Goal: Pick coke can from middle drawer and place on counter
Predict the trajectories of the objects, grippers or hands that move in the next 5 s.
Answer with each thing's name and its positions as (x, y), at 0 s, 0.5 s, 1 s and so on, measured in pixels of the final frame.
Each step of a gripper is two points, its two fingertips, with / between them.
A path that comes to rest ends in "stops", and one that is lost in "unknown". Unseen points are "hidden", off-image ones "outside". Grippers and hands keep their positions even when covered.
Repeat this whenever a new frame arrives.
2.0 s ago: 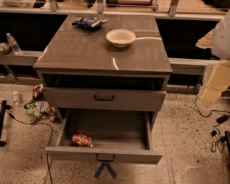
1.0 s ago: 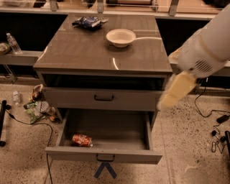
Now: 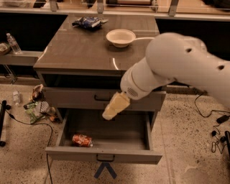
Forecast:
robot gripper with yellow fingers: (105, 117)/(118, 91) (101, 131)/(114, 107) (97, 143)/(110, 121) (92, 145)/(104, 126) (91, 142)/(102, 124) (88, 140)/(100, 123) (85, 140)/(97, 124) (81, 139)/(94, 124) (77, 140)/(90, 124) (74, 140)/(88, 126) (71, 141)/(88, 129)

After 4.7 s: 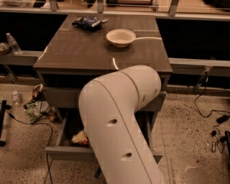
red coke can: (82, 141) hidden hidden hidden hidden hidden hidden hidden hidden (94, 137) (100, 132)
robot gripper with yellow fingers: (73, 141)/(87, 126) (71, 141)/(88, 130) (70, 141)/(89, 133) (71, 141)/(90, 135) (73, 143)/(88, 136) (77, 144)/(86, 136) (78, 144)/(85, 135) (79, 142)/(86, 134) (80, 141)/(89, 132) (82, 138)/(94, 130) (91, 131)/(101, 122)

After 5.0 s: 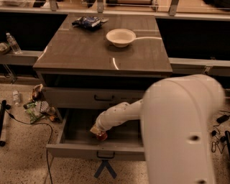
red coke can: (100, 132) (107, 129) (113, 127) (118, 126) (121, 121) (122, 109) (123, 100) (123, 91) (120, 75) (115, 59) (110, 44)
robot gripper with yellow fingers: (91, 131)/(101, 122) (98, 127)/(106, 117) (104, 126)/(111, 114) (109, 124)/(117, 112) (112, 118)/(121, 106) (113, 105)/(123, 93) (114, 97)/(124, 84) (113, 87)/(124, 74) (110, 71)/(121, 57) (104, 55)/(114, 41) (98, 39)/(107, 25)

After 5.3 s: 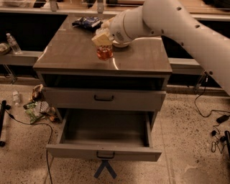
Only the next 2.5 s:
red coke can: (104, 45) (97, 48) (94, 49) (93, 49) stops
robot gripper with yellow fingers: (92, 40)/(102, 26) (87, 43)/(95, 30) (84, 47)/(96, 29) (82, 51)/(99, 26) (80, 56)/(103, 22) (91, 52)/(118, 18)

